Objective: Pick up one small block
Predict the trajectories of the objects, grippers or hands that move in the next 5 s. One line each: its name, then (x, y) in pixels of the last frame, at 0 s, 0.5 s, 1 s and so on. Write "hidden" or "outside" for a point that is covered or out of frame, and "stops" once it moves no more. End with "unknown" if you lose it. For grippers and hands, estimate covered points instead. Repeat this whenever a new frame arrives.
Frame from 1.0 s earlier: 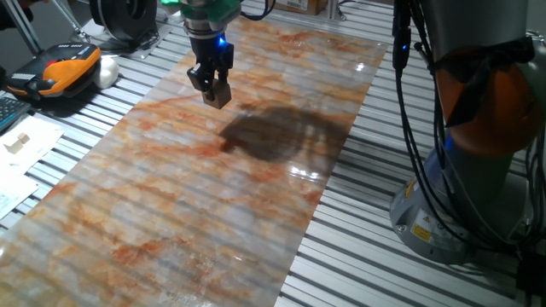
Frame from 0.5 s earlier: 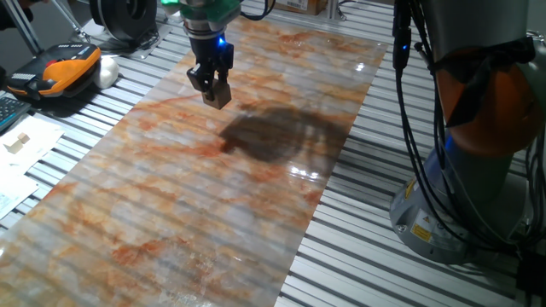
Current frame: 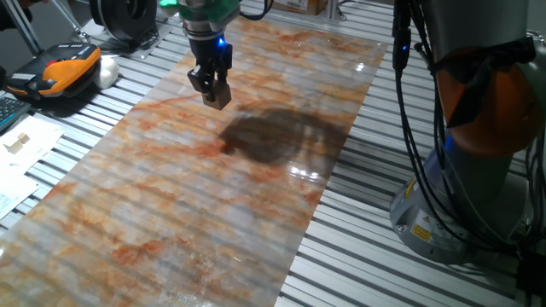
small wooden block: (217, 95) (217, 96) (217, 96) (217, 96) (217, 96) (216, 97) (216, 97) (216, 97) (217, 98) (222, 121) (231, 138)

